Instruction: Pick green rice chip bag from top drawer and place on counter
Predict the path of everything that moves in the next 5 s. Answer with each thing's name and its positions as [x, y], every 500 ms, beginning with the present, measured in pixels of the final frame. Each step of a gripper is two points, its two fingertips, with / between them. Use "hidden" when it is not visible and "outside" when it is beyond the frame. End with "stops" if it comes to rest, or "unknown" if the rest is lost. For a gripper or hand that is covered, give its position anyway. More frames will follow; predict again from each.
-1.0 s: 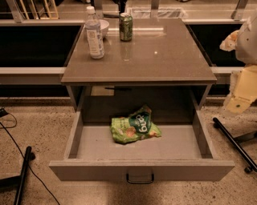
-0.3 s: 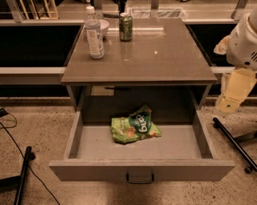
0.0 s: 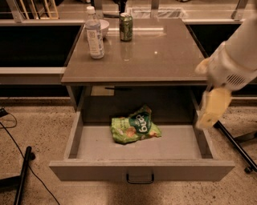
green rice chip bag: [135, 127] [135, 127] [135, 127] [135, 127] [135, 127] [135, 127] [135, 127] [138, 127] [145, 123] [160, 108] [171, 84]
robot gripper: [200, 127]/[196, 71] [180, 147]/[172, 95] [174, 145]/[167, 94] [154, 144]/[144, 98] [142, 141]/[132, 98] [135, 140]/[126, 107] [133, 143]/[127, 116] [135, 139]/[130, 118] [142, 129]/[137, 115] [157, 115]/[153, 99] [167, 91]/[162, 74]

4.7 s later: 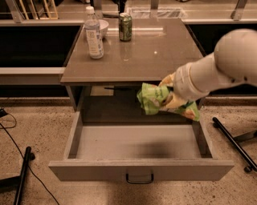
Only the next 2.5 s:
green rice chip bag: [167, 101] [173, 76] [161, 61] [153, 46] [148, 48] [145, 60]
robot gripper: [164, 108]/[160, 91] [168, 83]/[164, 65] [157, 69]/[153, 51] [148, 52]/[147, 36] [146, 50]/[146, 26] [148, 55]/[149, 18]

